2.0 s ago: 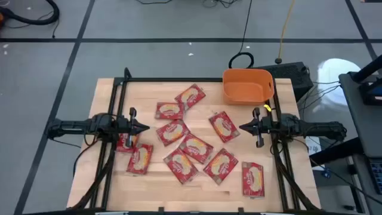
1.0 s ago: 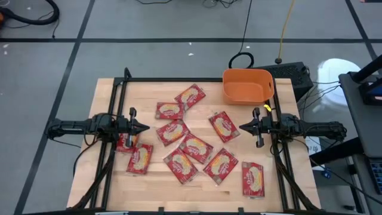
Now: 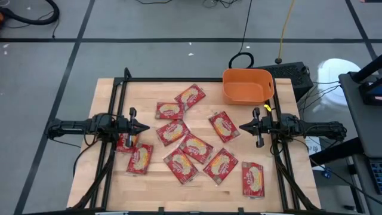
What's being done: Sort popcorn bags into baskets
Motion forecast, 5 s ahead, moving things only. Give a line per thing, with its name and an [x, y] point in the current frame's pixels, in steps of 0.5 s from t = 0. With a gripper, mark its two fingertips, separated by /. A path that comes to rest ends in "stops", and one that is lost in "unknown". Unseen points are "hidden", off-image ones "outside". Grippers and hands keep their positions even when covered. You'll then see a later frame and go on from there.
robot's left gripper: [150, 128]/[150, 129] [150, 128]/[150, 129] [150, 124]/[150, 125] [147, 111]/[147, 111] [145, 91]/[145, 91] [157, 84]/[157, 84] [176, 93]/[176, 94] [187, 95]/[187, 96] [185, 96]/[186, 97] [185, 96]/[185, 97] [176, 102]/[176, 102]
robot's right gripper: [239, 128]/[239, 128] [239, 128]/[239, 128] [239, 128]/[239, 128] [239, 128]/[239, 128] [239, 128]/[239, 128] [239, 128]/[239, 128] [239, 128]/[239, 128] [239, 128]/[239, 128] [243, 122]/[243, 122] [245, 109]/[245, 109] [234, 106]/[234, 106]

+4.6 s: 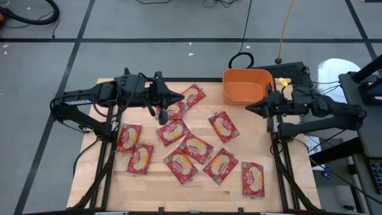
red popcorn bag: [169, 110] [169, 110] [169, 110] [169, 110] [169, 110] [170, 110] [170, 110] [172, 107] [174, 95] [175, 83] [173, 73]
robot's left gripper: [185, 96]/[185, 98] [173, 104]/[173, 104] [160, 112]/[160, 113] [155, 121]/[156, 123] [151, 117]/[158, 123] [152, 117]/[160, 122] [154, 113]/[161, 119] [160, 116]/[161, 118] [165, 111]/[165, 111] [170, 102]/[170, 103] [175, 89]/[175, 89]
robot's right gripper: [244, 108]/[244, 108] [233, 106]/[233, 106] [227, 105]/[227, 105] [227, 106]/[227, 106] [227, 106]/[227, 106] [229, 110]/[229, 110] [229, 111]/[229, 111] [229, 110]/[229, 110] [229, 108]/[229, 108] [214, 93]/[214, 92] [206, 85]/[207, 82]

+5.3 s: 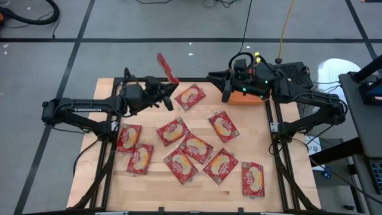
red popcorn bag: [168, 68] [196, 73] [205, 76] [212, 78] [212, 78] [221, 77] [241, 72] [250, 76] [255, 82] [261, 87] [265, 78]
robot's left gripper: [179, 84]/[179, 84] [206, 90]/[206, 90] [220, 96]/[220, 97] [220, 95]/[220, 95] [220, 95]/[220, 96] [212, 95]/[216, 101] [193, 95]/[198, 102] [189, 97]/[193, 103] [187, 95]/[192, 101] [193, 90]/[197, 96] [191, 87]/[194, 90]
robot's right gripper: [207, 77]/[209, 74] [207, 80]/[209, 77] [215, 81]/[218, 79] [210, 82]/[216, 77] [212, 80]/[214, 78] [225, 76]/[227, 76] [244, 72]/[245, 72] [253, 81]/[254, 81] [257, 83]/[258, 83] [258, 83]/[260, 83] [263, 74]/[264, 73]

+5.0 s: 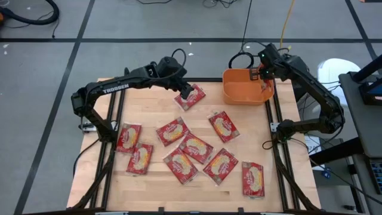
red popcorn bag: [265, 78] [268, 82] [251, 79] [237, 77] [234, 80] [232, 82] [231, 85] [230, 88] [229, 88] stops
robot's left gripper: [191, 87]/[194, 90] [190, 91]/[192, 96] [188, 93]/[190, 97] [179, 91]/[181, 95] [178, 91]/[180, 96] [178, 91]/[180, 96] [178, 91]/[180, 95] [178, 90]/[180, 95] [180, 89]/[181, 93] [180, 89]/[182, 93] [176, 91]/[178, 95]
robot's right gripper: [263, 74]/[264, 73] [269, 80]/[270, 80] [250, 76]/[252, 76] [234, 78]/[235, 78] [233, 80]/[234, 80] [231, 80]/[232, 80] [230, 84]/[231, 84] [229, 88]/[231, 89] [223, 86]/[227, 86] [224, 81]/[228, 82] [226, 82]/[230, 83]

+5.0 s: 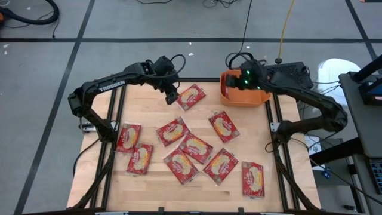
red popcorn bag: [173, 131] [173, 131] [173, 131] [173, 131] [173, 131] [172, 131] [175, 129] [181, 126] [187, 124] [193, 119] [195, 116]
robot's left gripper: [176, 91]/[178, 95] [175, 91]/[177, 96] [164, 106]/[167, 110] [152, 125]/[155, 129] [154, 126]/[158, 135] [156, 131]/[159, 136] [161, 130]/[161, 131] [172, 118]/[172, 118] [181, 111]/[181, 111] [186, 106]/[186, 106] [188, 105]/[188, 105]
robot's right gripper: [226, 82]/[230, 83] [229, 113]/[233, 113] [231, 126]/[234, 125] [222, 136]/[225, 135] [221, 149]/[223, 147] [221, 151]/[223, 149] [221, 151]/[223, 149] [214, 140]/[215, 138] [206, 117]/[208, 112] [197, 118]/[202, 109] [197, 121]/[202, 111]

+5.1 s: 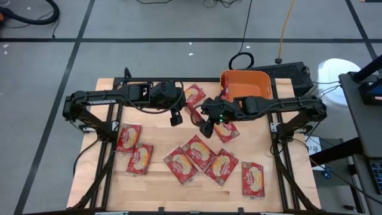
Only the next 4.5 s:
red popcorn bag: [196, 115] [197, 113] [198, 112] [202, 106] [215, 91] [233, 68] [237, 62] [234, 70] [234, 79] [235, 83]
robot's left gripper: [188, 105]/[188, 105] [189, 104]/[189, 104] [188, 103]/[189, 104] [183, 87]/[188, 96] [169, 73]/[174, 79] [163, 70]/[168, 75] stops
robot's right gripper: [196, 123]/[201, 114] [201, 121]/[203, 117] [202, 118]/[202, 117] [206, 115]/[207, 114] [218, 101]/[219, 100] [231, 76]/[233, 76] [237, 70]/[239, 71] [235, 79]/[236, 79] [233, 85]/[235, 85] [234, 87]/[235, 88]

